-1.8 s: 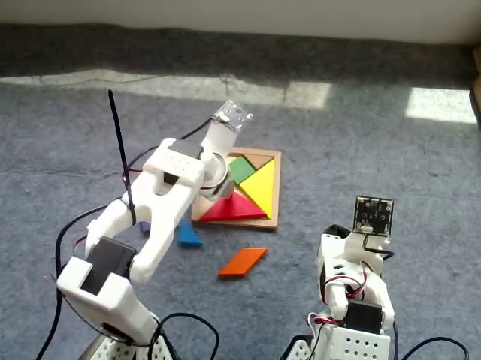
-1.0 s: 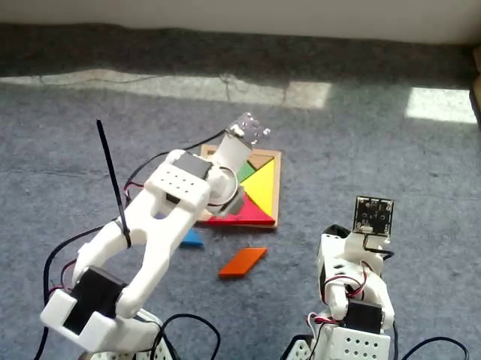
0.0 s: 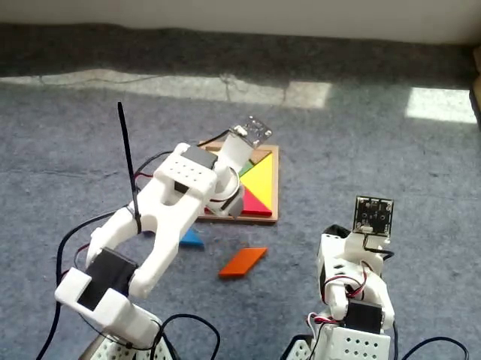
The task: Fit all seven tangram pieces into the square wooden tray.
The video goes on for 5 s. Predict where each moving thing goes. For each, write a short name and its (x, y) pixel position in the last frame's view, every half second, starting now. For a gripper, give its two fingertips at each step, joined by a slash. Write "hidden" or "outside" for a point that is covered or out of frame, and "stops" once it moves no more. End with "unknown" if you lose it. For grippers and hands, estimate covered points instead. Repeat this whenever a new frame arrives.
orange parallelogram: (243, 262) (243, 262) (243, 262) (243, 262) (242, 260) (242, 258) (241, 256) (234, 239) (222, 213) (211, 187) (209, 181)
left gripper: (223, 214)/(231, 216) (217, 205)/(225, 207) (197, 199)/(208, 199) (158, 207)/(176, 214) (159, 220)/(178, 235) (188, 231)/(207, 246) (218, 241)/(235, 258) (223, 231)/(241, 246) (213, 209)/(231, 219) (203, 187)/(221, 191) (201, 182)/(222, 185)

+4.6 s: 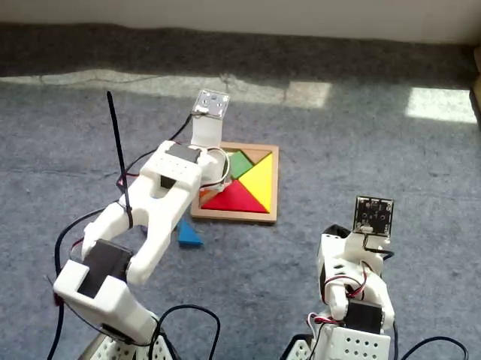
purple triangle: (152, 220) (152, 220) (152, 220) (152, 220) (152, 220) (152, 220) (152, 220) (152, 220) (152, 220) (153, 220) (152, 210)
left gripper: (201, 183)/(219, 186) (201, 182)/(223, 185) (201, 181)/(227, 183) (195, 179)/(222, 181) (177, 181)/(202, 182) (144, 192)/(169, 197) (141, 217)/(167, 211) (141, 234)/(173, 214) (139, 243)/(179, 208) (136, 238)/(166, 209) (139, 222)/(158, 204)

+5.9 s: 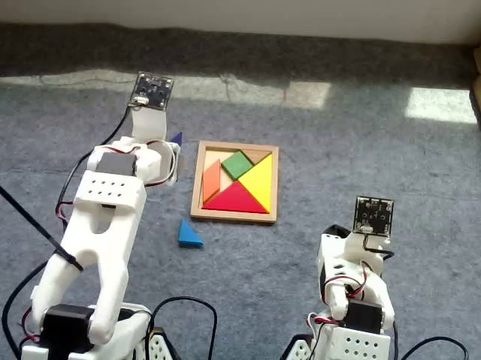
purple triangle: (169, 148) (192, 140) (215, 155) (214, 158) (203, 157) (209, 157) (216, 157) stops
left gripper: (156, 153)/(177, 158) (181, 139)/(198, 151) (207, 148)/(221, 164) (208, 150)/(221, 164) (197, 146)/(211, 160) (196, 147)/(209, 160) (192, 150)/(198, 155) (203, 145)/(209, 150) (207, 152)/(214, 157) (205, 145)/(213, 149) (194, 137)/(201, 141)

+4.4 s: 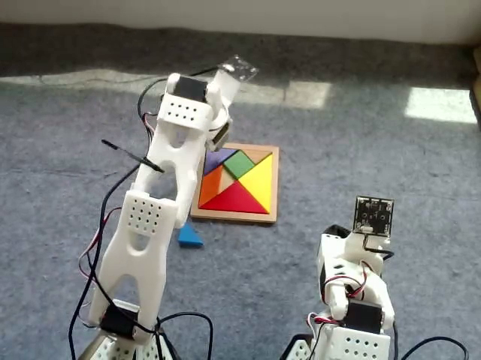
small blue triangle: (189, 236) (189, 236) (189, 236) (189, 236) (189, 236) (189, 236) (189, 236) hidden hidden (200, 218) (228, 189)
left gripper: (207, 146)/(215, 151) (196, 139)/(204, 143) (160, 158)/(168, 161) (113, 209)/(121, 209) (102, 246)/(111, 244) (105, 251)/(113, 249) stops
right gripper: (328, 231)/(336, 227) (328, 230)/(336, 225) (328, 229)/(336, 225) (326, 232)/(333, 227) (298, 237)/(307, 231) (239, 243)/(250, 234) (192, 252)/(207, 234) (176, 245)/(197, 227) (180, 240)/(195, 229) (189, 223)/(206, 211) (223, 191)/(242, 182)

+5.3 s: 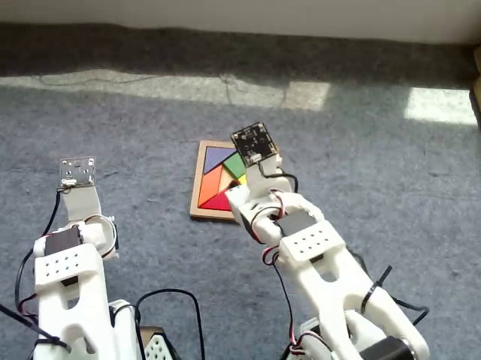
small blue triangle: hidden hidden hidden (258, 211) (255, 225) (255, 228) (255, 228) (257, 230) (258, 232) (254, 229) (237, 200)
right gripper: (233, 184)/(252, 176) (242, 189)/(261, 183) (252, 195)/(270, 190) (261, 201)/(279, 196) (264, 195)/(284, 190) (259, 215)/(278, 206) (247, 238)/(267, 223) (248, 238)/(266, 223) (249, 238)/(264, 224) (246, 234)/(260, 222) (229, 203)/(244, 195)

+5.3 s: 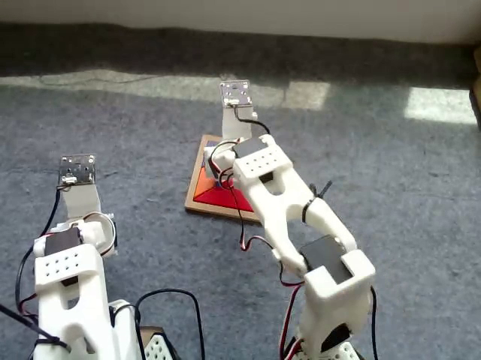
left gripper: (106, 253)/(114, 250) (106, 253)/(114, 250) (106, 253)/(115, 250) (107, 253)/(115, 250) (107, 253)/(115, 250) (107, 253)/(115, 250) (107, 252)/(115, 250) (110, 250)/(118, 249) (116, 256)/(124, 255) (129, 246)/(138, 247) (130, 245)/(139, 245)
right gripper: (214, 178)/(231, 175) (211, 175)/(230, 172) (210, 171)/(231, 168) (210, 171)/(228, 166) (215, 173)/(228, 170) (219, 176)/(228, 173) (221, 175)/(229, 173) (240, 189)/(249, 185) (283, 195)/(290, 190) (297, 218)/(303, 213) (291, 241)/(298, 236)

